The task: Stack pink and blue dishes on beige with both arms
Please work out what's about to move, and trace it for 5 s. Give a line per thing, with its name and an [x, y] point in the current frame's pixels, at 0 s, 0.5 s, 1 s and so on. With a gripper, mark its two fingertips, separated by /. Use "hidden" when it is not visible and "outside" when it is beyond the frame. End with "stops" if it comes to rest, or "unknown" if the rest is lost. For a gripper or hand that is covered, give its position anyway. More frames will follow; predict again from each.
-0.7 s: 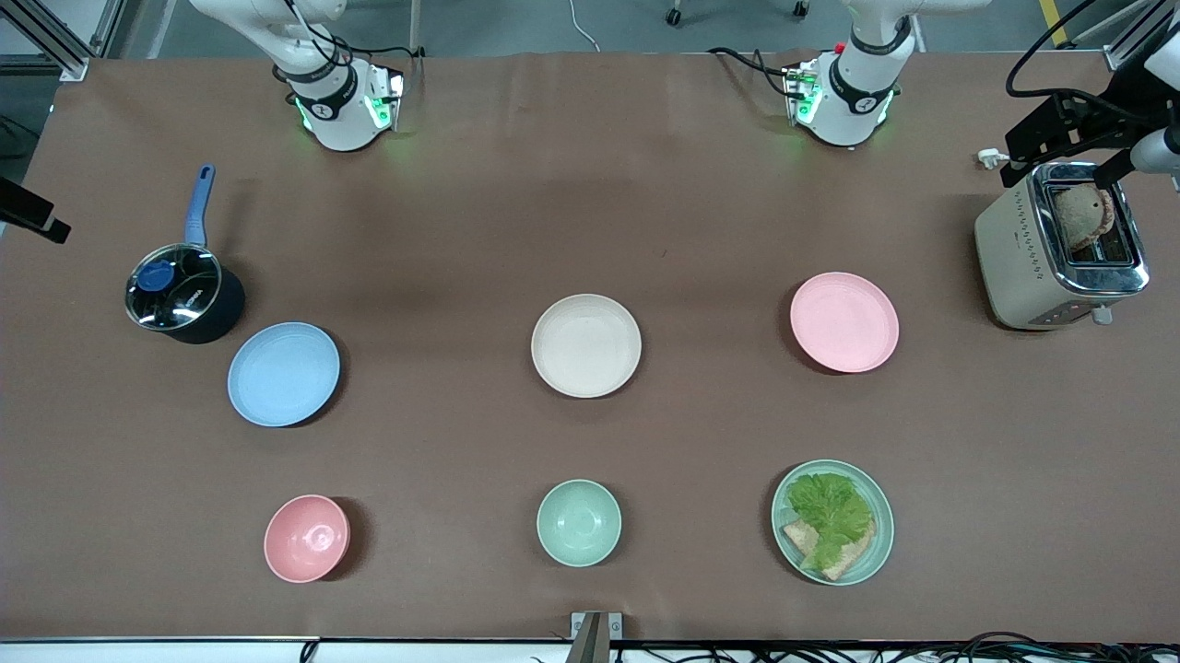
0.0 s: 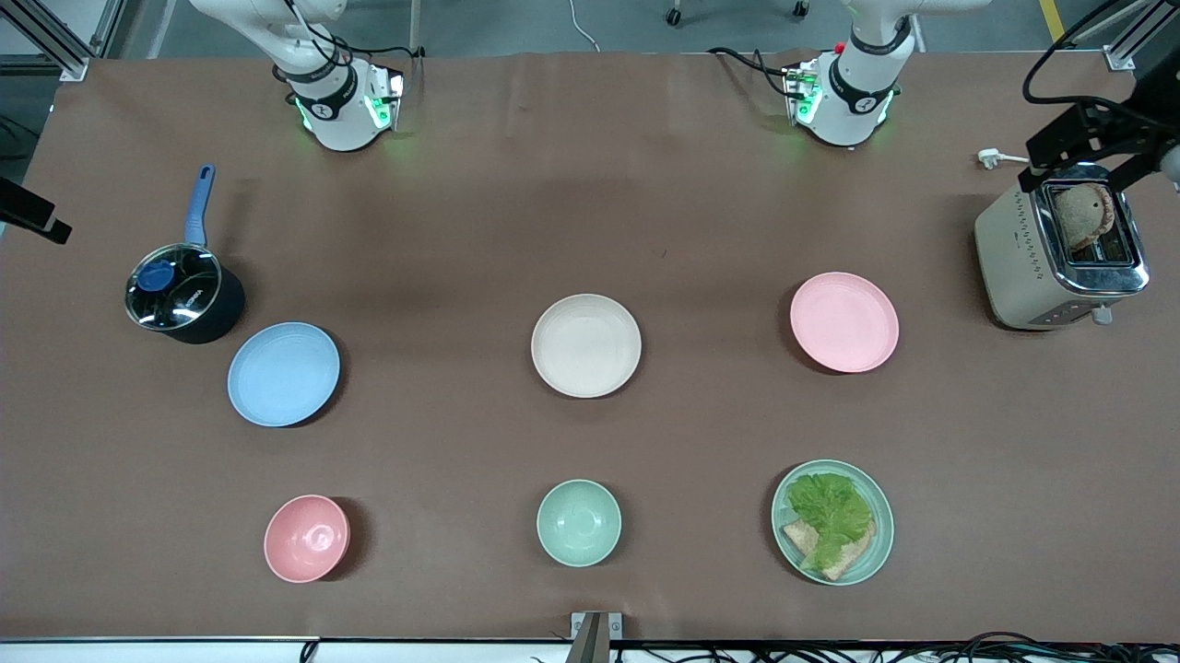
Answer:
pink plate: [844, 322] [844, 322] [844, 322] [844, 322] [790, 321] [735, 319] [679, 317] [638, 328] [598, 339] [587, 343] [588, 344]
blue plate: [284, 374] [284, 374] [284, 374] [284, 374] [273, 374] [261, 375] [250, 376] [335, 376] [428, 376] [499, 360] [557, 341]
robot's left gripper: [1027, 186]/[1107, 186] [1017, 271]/[1076, 271] [936, 318]/[983, 324] [878, 333]/[915, 344] [877, 334]/[891, 339] [872, 334]/[875, 335] [741, 323]/[743, 323] [662, 328]/[665, 328] [635, 333]/[639, 333] [637, 333]/[675, 334] [777, 339]/[837, 340]
robot's right gripper: outside/[66, 237] [46, 309]/[103, 305] [163, 378]/[200, 365] [212, 387]/[243, 375] [238, 387]/[255, 381] [244, 383]/[246, 382] [198, 380]/[200, 380] [271, 388]/[274, 388] [385, 377]/[388, 378] [450, 343]/[453, 344] [509, 330]/[512, 331]

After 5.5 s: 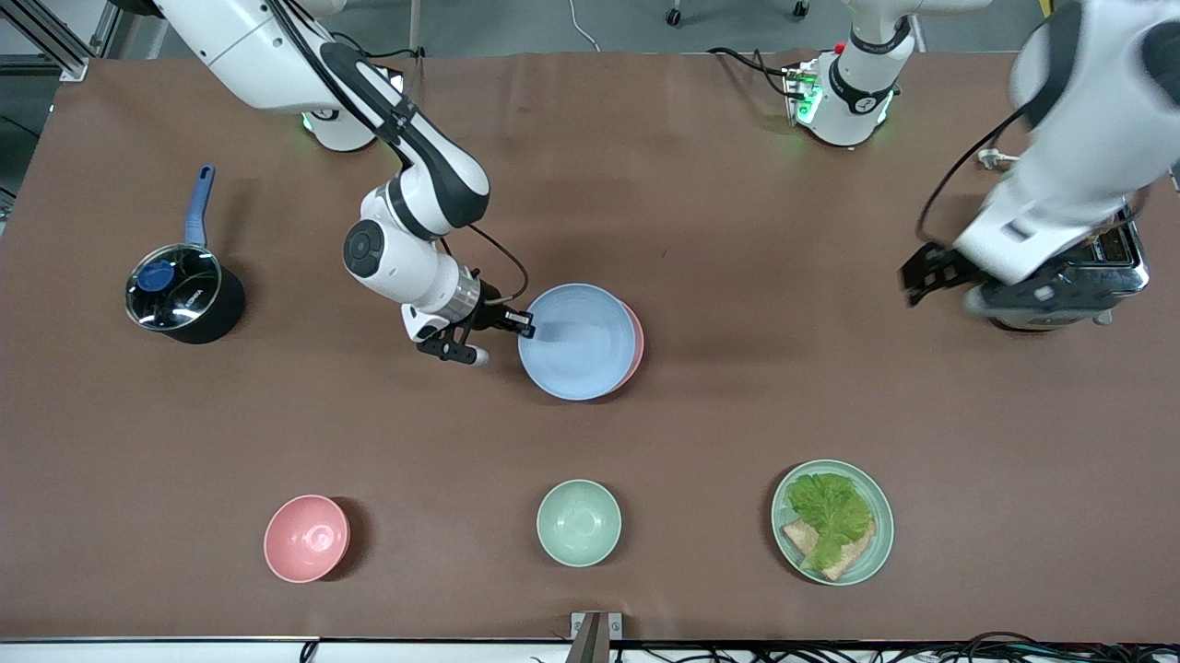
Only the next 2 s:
robot's left gripper: [919, 296]/[991, 298] [1025, 223]/[1109, 225] [1061, 196]/[1150, 196] [1058, 193]/[1145, 192] [1051, 195]/[1136, 195]
robot's right gripper: [529, 331]/[532, 332] [525, 335]/[529, 336] [521, 332]/[538, 335] [454, 322]/[501, 327] [176, 304]/[235, 323]

